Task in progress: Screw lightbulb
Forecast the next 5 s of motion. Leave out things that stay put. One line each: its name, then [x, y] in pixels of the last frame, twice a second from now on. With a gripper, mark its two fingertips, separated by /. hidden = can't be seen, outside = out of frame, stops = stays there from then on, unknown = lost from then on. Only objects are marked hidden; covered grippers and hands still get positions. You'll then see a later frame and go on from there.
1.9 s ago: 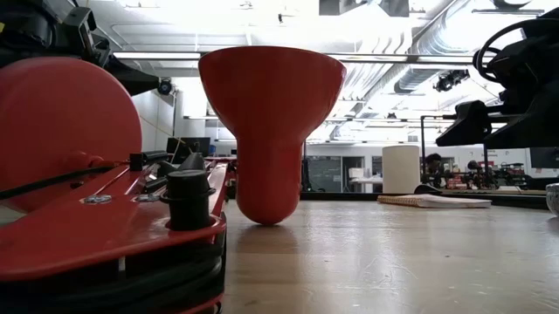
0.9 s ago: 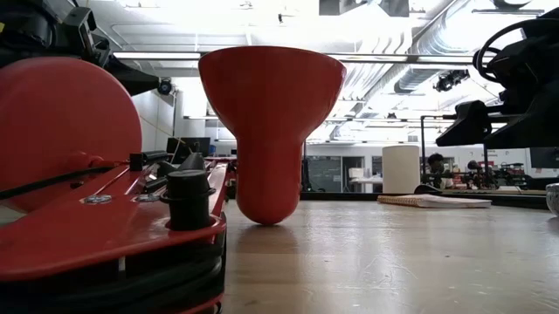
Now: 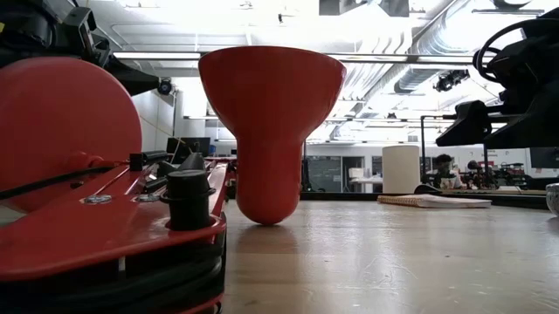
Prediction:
robot's left gripper: [159, 73]/[159, 73] [159, 73]/[159, 73] [159, 73]/[159, 73] [159, 73]/[159, 73] [159, 73]/[159, 73] [159, 73]/[159, 73] [159, 73]/[159, 73] [160, 65]/[160, 65] outside outside [186, 0]/[186, 0]
robot's right gripper: [479, 144]/[436, 142] [479, 144]/[436, 142] [479, 144]/[436, 142] [479, 144]/[436, 142] [479, 144]/[436, 142] [479, 144]/[436, 142] [479, 144]/[436, 142] [479, 144]/[436, 142] [479, 146]/[436, 143] [475, 151]/[433, 139] outside/[417, 30]

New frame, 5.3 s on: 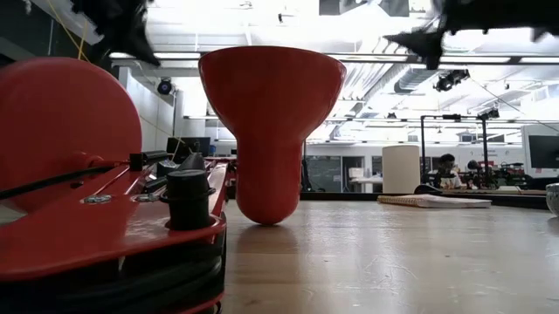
robot's left gripper: [156, 61]/[156, 61] [111, 101]/[127, 96] [93, 125]/[122, 124] [74, 164]/[105, 160] [74, 163]/[103, 159] [87, 175]/[115, 172] [97, 181]/[124, 175] [104, 181]/[128, 173] [114, 178]/[130, 173] [149, 141]/[157, 136] [173, 135]/[184, 126]
robot's right gripper: outside/[377, 40] [327, 7]/[335, 49] [331, 58]/[347, 91] [335, 67]/[351, 97] [336, 68]/[351, 97] [335, 70]/[352, 98] [336, 70]/[352, 98] [339, 76]/[355, 101] [340, 78]/[356, 103] [328, 50]/[342, 81] [327, 48]/[341, 80]

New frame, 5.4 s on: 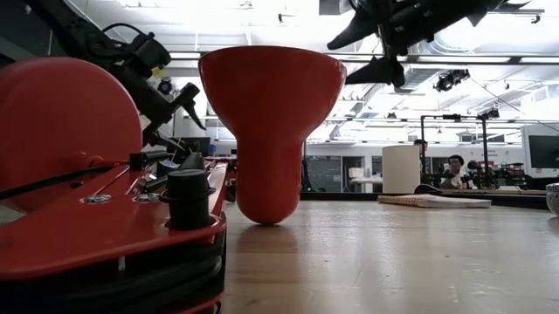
white light bulb: hidden hidden hidden hidden hidden [201, 62] [227, 15] [259, 5] [263, 2] stops
robot's left gripper: [185, 140]/[204, 122] [166, 157]/[192, 146] [161, 181]/[189, 173] [161, 187]/[186, 180] [177, 158]/[195, 151] [199, 46]/[206, 23] [231, 27]/[229, 6] [260, 8]/[255, 1] [267, 5]/outside stops
robot's right gripper: [328, 50]/[342, 81] [329, 56]/[344, 85] [330, 58]/[346, 88] [330, 59]/[346, 88] [329, 49]/[343, 81] outside/[324, 32] outside/[306, 20] outside/[293, 20] outside/[286, 8] outside/[286, 4] outside

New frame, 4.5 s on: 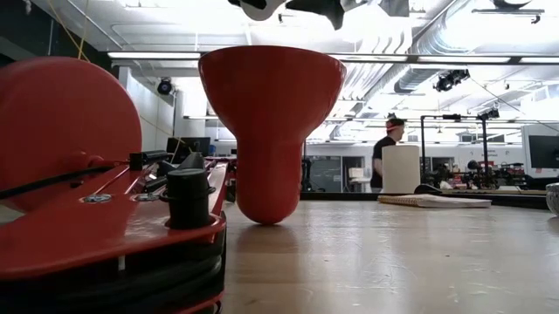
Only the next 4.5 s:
white light bulb: [264, 2] [263, 1] [262, 1] [261, 2] [262, 4] [268, 6] [275, 7] [276, 7] [280, 8] [274, 3]
robot's left gripper: [267, 3]/outside [269, 1]/outside [267, 2]/outside [265, 7]/[262, 3] [261, 12]/[258, 11] [272, 14]/[269, 14] [276, 13]/[274, 14] [278, 12]/[275, 12] [266, 17]/[262, 15] [219, 3]/outside
robot's right gripper: outside/[286, 4] outside outside outside outside/[297, 15] outside/[289, 5] outside/[288, 11] outside/[287, 6] outside/[288, 6] outside/[292, 2]

